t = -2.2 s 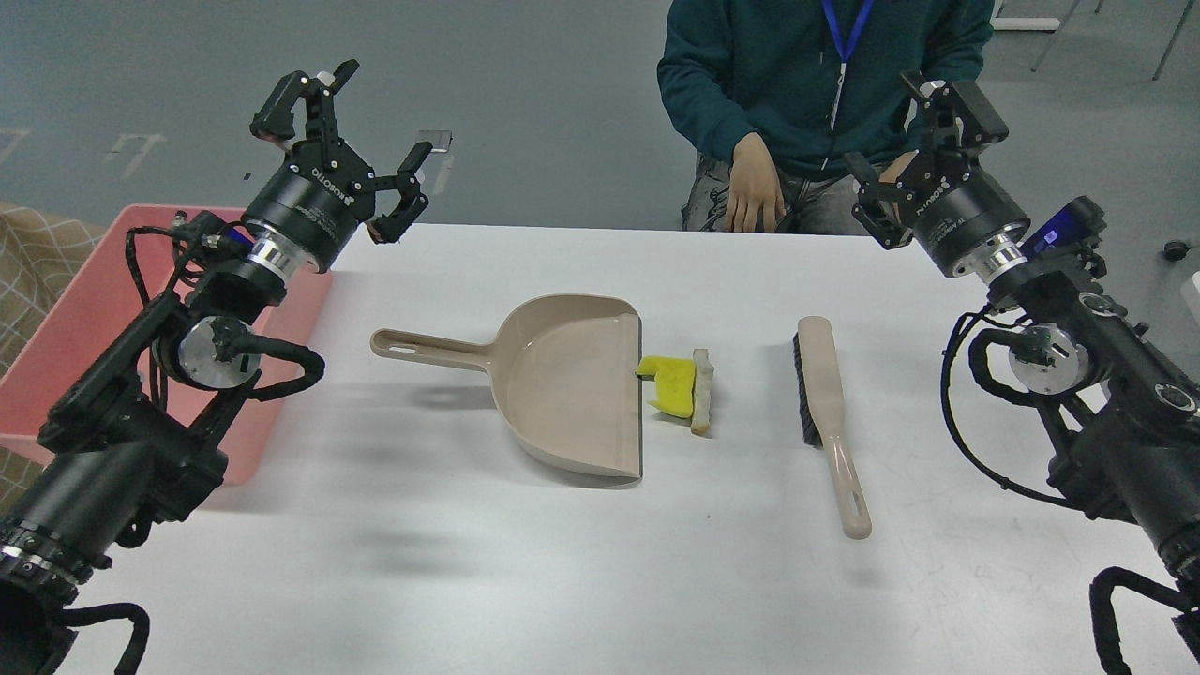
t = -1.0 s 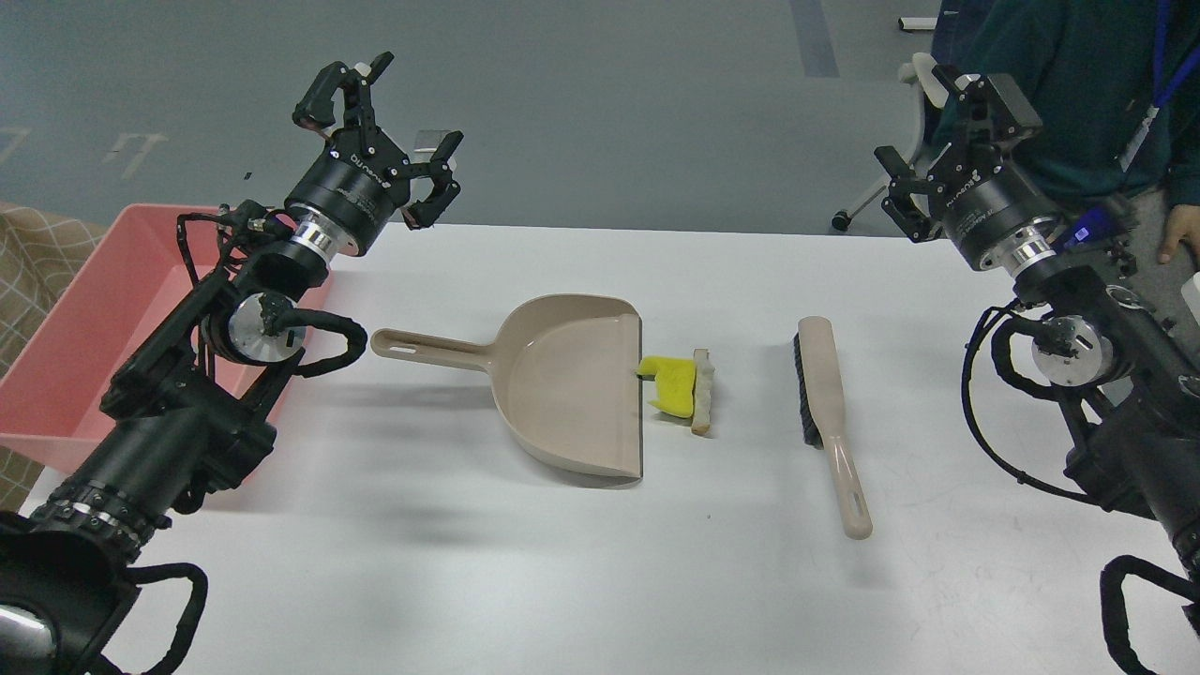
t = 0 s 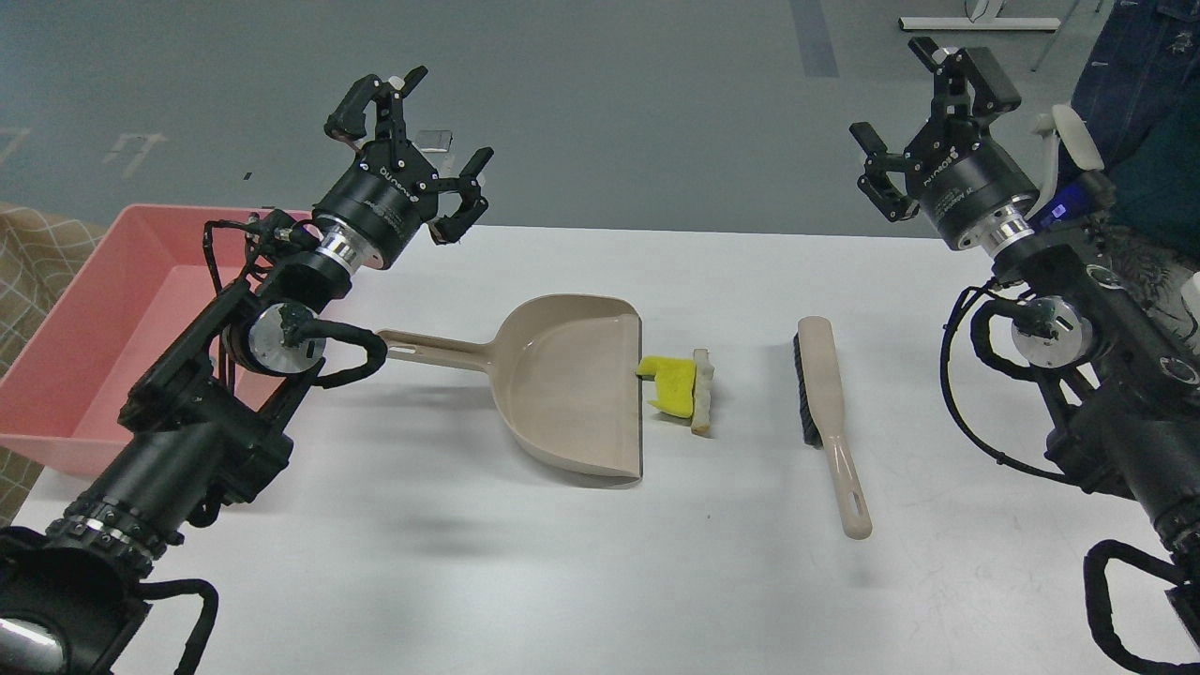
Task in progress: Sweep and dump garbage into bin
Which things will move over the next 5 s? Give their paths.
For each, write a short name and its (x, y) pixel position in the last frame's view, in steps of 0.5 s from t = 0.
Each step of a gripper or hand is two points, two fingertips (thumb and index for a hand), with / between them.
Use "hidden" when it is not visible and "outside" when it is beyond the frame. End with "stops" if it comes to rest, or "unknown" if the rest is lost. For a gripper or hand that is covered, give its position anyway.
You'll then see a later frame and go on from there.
robot's left gripper: (422, 75)/(484, 148) (416, 67)/(476, 143) (414, 135)/(423, 203) (358, 262)/(356, 319) (383, 329)/(377, 381) (401, 347)/(396, 399) (429, 340)/(421, 388) (432, 333)/(423, 371) (423, 330)/(414, 366) (428, 317)/(420, 348) (423, 329)/(423, 329)
robot's right gripper: (918, 42)/(860, 121) (920, 57)/(862, 133) (922, 58)/(864, 134) (928, 68)/(871, 143) (929, 73)/(872, 147) (932, 74)/(876, 148) (934, 75)/(878, 148) stops

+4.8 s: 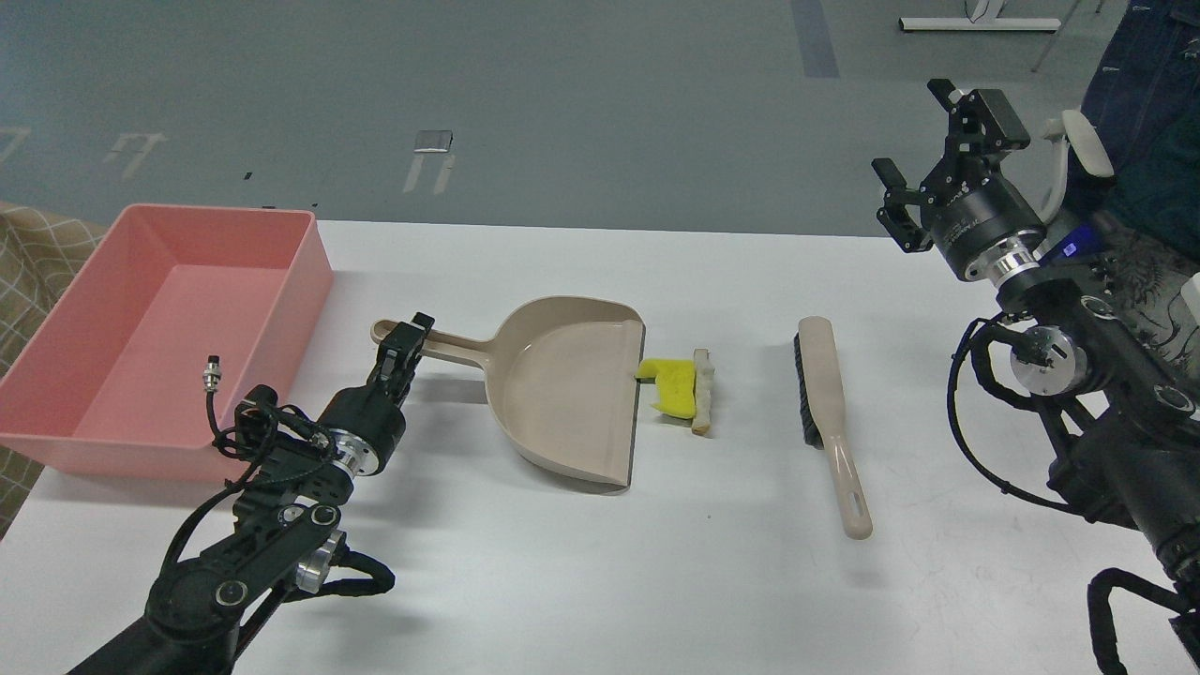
beige dustpan: (544, 383) (545, 385) (537, 371) (529, 360) (533, 359) (534, 362) (536, 360) (536, 358) (536, 360) stops
beige hand brush: (827, 414) (827, 414) (827, 414) (827, 414) (827, 414) (827, 414) (827, 414) (829, 416) (832, 418) (818, 412) (772, 414)
robot's left gripper: (423, 330)/(423, 330) (426, 324)/(426, 324) (414, 315)/(414, 315) stops
robot's right gripper: (937, 83)/(882, 156) (938, 78)/(896, 156) (961, 232)/(987, 287) (945, 395)/(990, 424) (888, 441)/(926, 463) (841, 465)/(881, 486) (830, 468)/(863, 486) (828, 473)/(855, 488) (836, 486)/(836, 486) (824, 479)/(824, 479) (772, 492)/(772, 492)

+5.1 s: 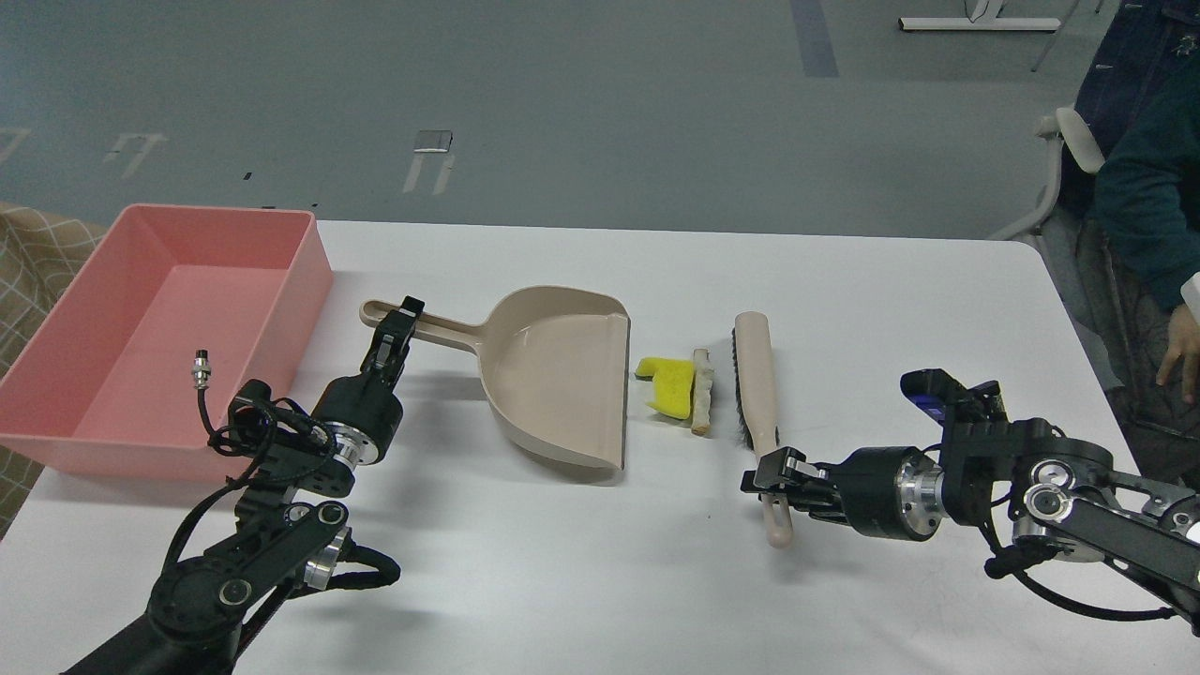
beige dustpan: (534, 369) (534, 369) (534, 369) (534, 374) (532, 376) (521, 355) (490, 288) (263, 236) (43, 248) (49, 202) (61, 135)
beige hand brush: (759, 414) (702, 409) (649, 409) (579, 379) (608, 333) (696, 305) (791, 307) (793, 314) (786, 320) stops
yellow-green sponge: (668, 384) (645, 384) (617, 371) (517, 366) (523, 373) (511, 353) (477, 296) (234, 240) (4, 248) (59, 289) (122, 321)
piece of bread: (703, 392) (673, 394) (638, 388) (548, 376) (549, 378) (540, 357) (511, 296) (273, 243) (42, 257) (78, 282) (124, 294)
human hand on the left: (1159, 381)/(1187, 401) (1172, 360)/(1194, 383) (1138, 328)/(1159, 345) (1176, 251)/(1193, 264) outside outside outside outside outside outside outside
robot's left gripper: (414, 310)/(414, 310) (413, 310)/(413, 310) (413, 310)/(413, 310) (412, 316)/(412, 316) (412, 317)/(412, 317) (403, 321)/(403, 321) (348, 248)/(348, 248) (36, 160)/(36, 160) outside outside outside
robot's right gripper: (756, 491)/(756, 491) (668, 485)/(668, 485) (580, 480)/(580, 480) (500, 463)/(500, 463) (560, 400)/(560, 400) (665, 357)/(665, 357) (743, 370)/(743, 370) (747, 378)/(747, 378) (736, 381)/(736, 381) stops

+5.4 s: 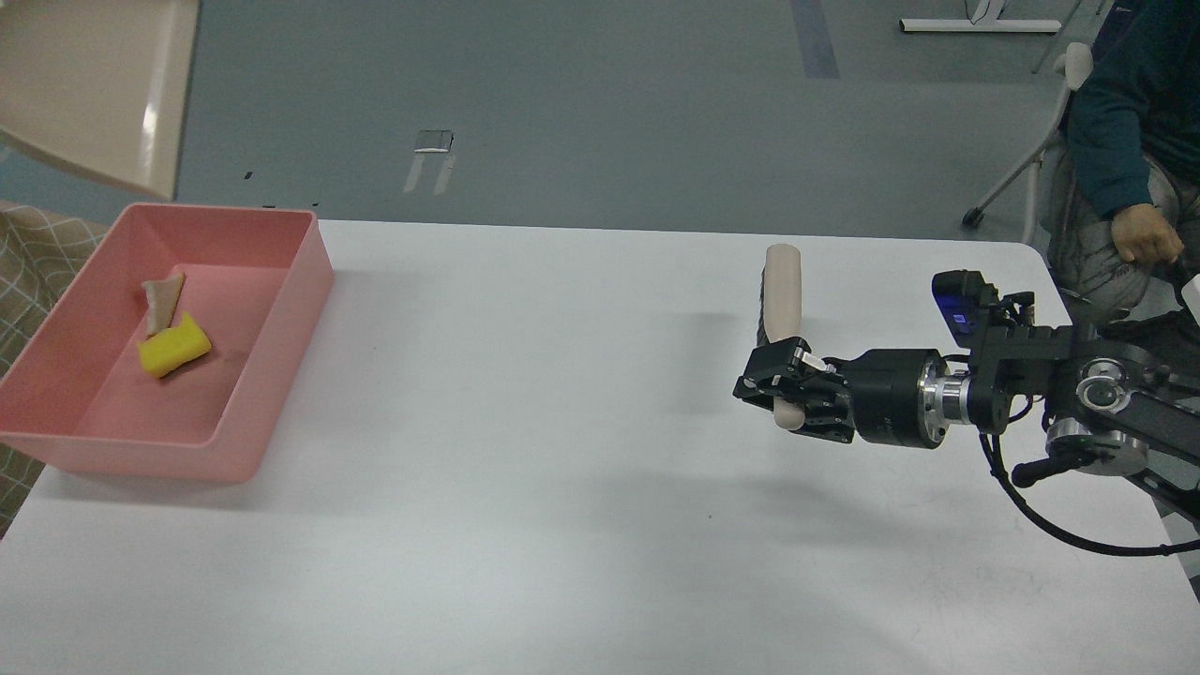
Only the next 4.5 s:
beige dustpan: (71, 79) (355, 108) (528, 287) (547, 341) (552, 355) (548, 364) (556, 371) stops
beige hand brush: (782, 328) (821, 342) (834, 330) (844, 362) (847, 377) (847, 382) (829, 379) (761, 395) stops
robot's left gripper: outside outside (399, 214)/(399, 214) (417, 284)/(417, 284) (428, 300)/(428, 300) (425, 283)/(419, 334) (426, 298)/(419, 349) (418, 328)/(412, 377) (390, 333)/(388, 382) (247, 98)/(305, 174)
robot's right gripper: (733, 389)/(733, 389) (777, 401)/(777, 401) (787, 385)/(787, 385) (799, 416)/(799, 416) (806, 436)/(806, 436) (801, 438)/(802, 439) (796, 430)/(808, 449) (809, 419)/(826, 448) (895, 311)/(918, 368) (1127, 45)/(1092, 135)

